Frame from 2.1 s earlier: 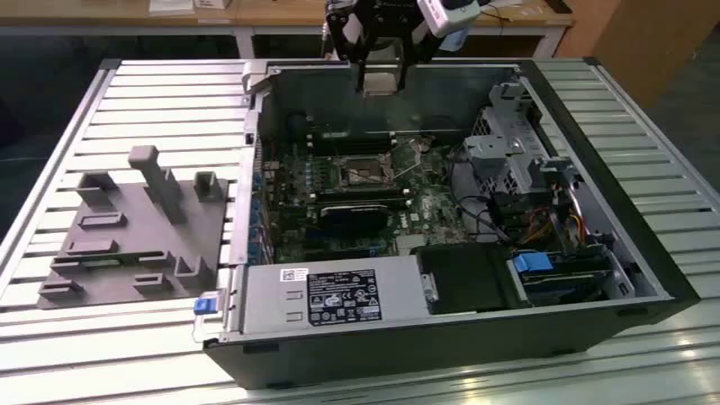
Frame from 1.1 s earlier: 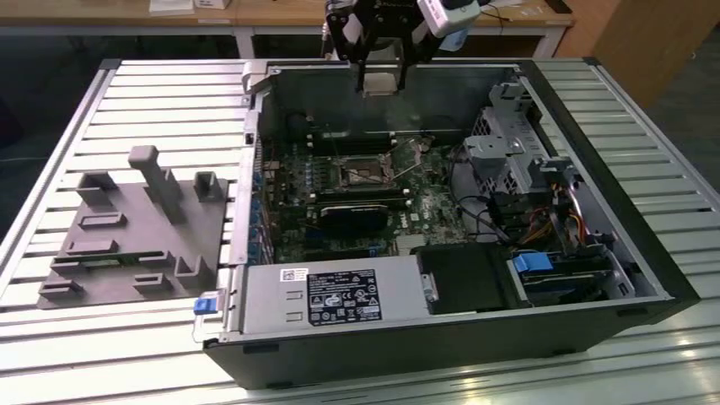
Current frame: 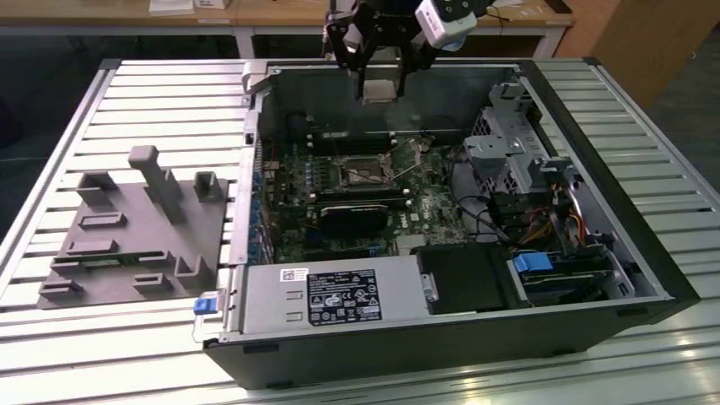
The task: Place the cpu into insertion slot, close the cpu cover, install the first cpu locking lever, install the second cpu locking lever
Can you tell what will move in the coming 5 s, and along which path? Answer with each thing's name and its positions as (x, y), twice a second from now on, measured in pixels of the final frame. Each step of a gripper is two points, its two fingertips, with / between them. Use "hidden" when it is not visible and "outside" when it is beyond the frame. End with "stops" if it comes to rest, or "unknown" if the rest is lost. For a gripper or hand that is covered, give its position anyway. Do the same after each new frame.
silver square CPU: (379, 91) (379, 96) (378, 100) (377, 106) (376, 111) (375, 117) (374, 121) (373, 127) (373, 133) (372, 136) (372, 139)
gripper: (397, 93)/(363, 93) (396, 98)/(363, 98) (396, 103)/(363, 103) (395, 108)/(363, 108) (393, 114)/(361, 114) (391, 119)/(360, 119) (390, 124)/(359, 124) (389, 129)/(359, 129) (388, 133)/(358, 134) (389, 137)/(359, 136) (389, 141)/(360, 138)

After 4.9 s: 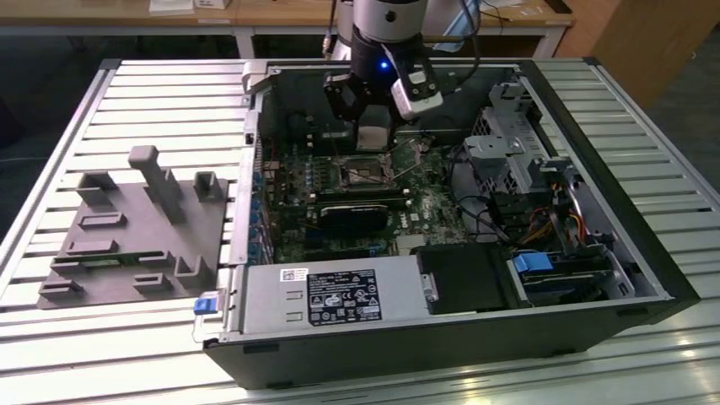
silver square CPU: (372, 138) (373, 140) (373, 142) (373, 145) (373, 147) (374, 148) (374, 150) (374, 151) stops
gripper: (389, 140)/(359, 138) (390, 143)/(360, 139) (390, 147)/(361, 141) (390, 150)/(362, 142) (391, 153)/(364, 144) (391, 157)/(366, 145) (391, 159)/(367, 145) (391, 161)/(369, 146) (390, 163)/(370, 147) stops

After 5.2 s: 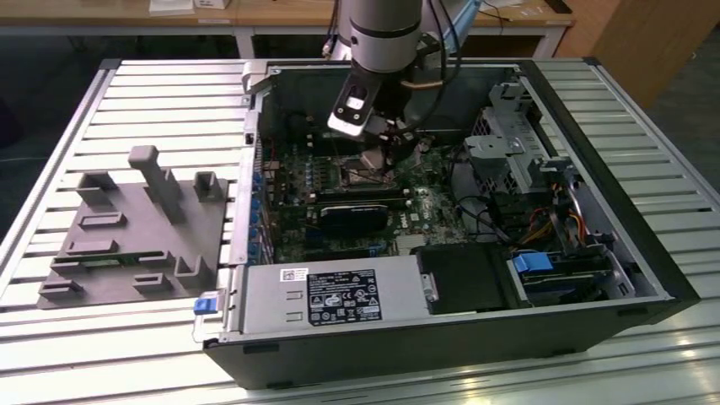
gripper: (389, 170)/(374, 151) (388, 172)/(375, 152) (387, 173)/(377, 153) (386, 175)/(378, 155) (385, 177)/(380, 156) (383, 178)/(380, 157) (380, 178)/(377, 157) (377, 177)/(374, 156) stops

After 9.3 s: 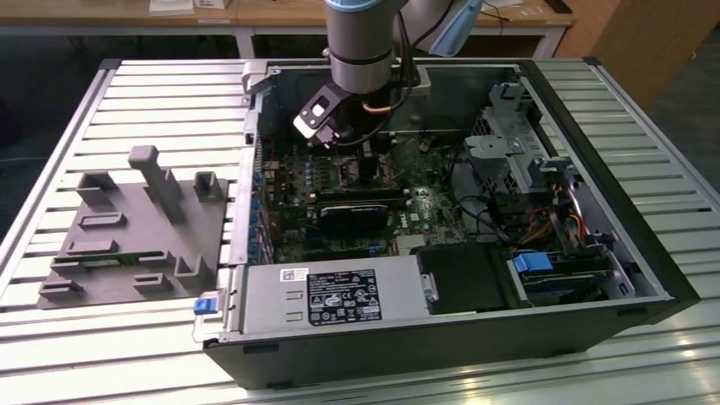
gripper: (367, 181)/(364, 157) (367, 180)/(365, 157) (368, 179)/(365, 156) (368, 179)/(365, 156) (367, 175)/(365, 161) (367, 171)/(366, 166) (366, 168)/(366, 168) (367, 165)/(367, 165) (367, 158)/(367, 158) (368, 152)/(368, 151) (368, 147)/(368, 147)

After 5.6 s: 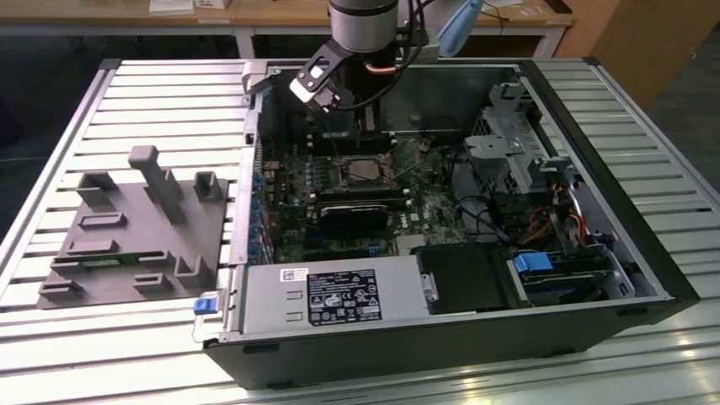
gripper: (368, 146)/(368, 146) (368, 146)/(368, 146) (368, 146)/(368, 146) (368, 146)/(368, 146) (369, 143)/(369, 143) (370, 141)/(369, 141) (380, 141)/(380, 141) (392, 141)/(392, 140) (402, 140)/(402, 140) (412, 140)/(412, 140) (422, 139)/(422, 139)

